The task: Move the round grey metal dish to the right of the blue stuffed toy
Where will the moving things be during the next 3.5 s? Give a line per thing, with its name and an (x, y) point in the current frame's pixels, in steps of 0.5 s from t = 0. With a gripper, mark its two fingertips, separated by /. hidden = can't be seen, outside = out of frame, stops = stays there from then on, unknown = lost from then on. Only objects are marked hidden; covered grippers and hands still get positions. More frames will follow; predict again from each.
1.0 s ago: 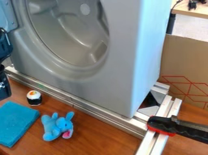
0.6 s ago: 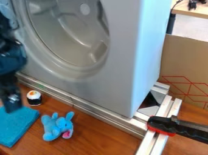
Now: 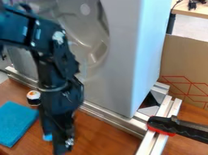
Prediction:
round grey metal dish: hidden hidden hidden hidden (98, 153) (102, 148) stops
black robot gripper: (61, 154)/(48, 134) outside outside outside outside (90, 154)/(74, 137) (83, 152)/(68, 132) (77, 148)/(62, 127)

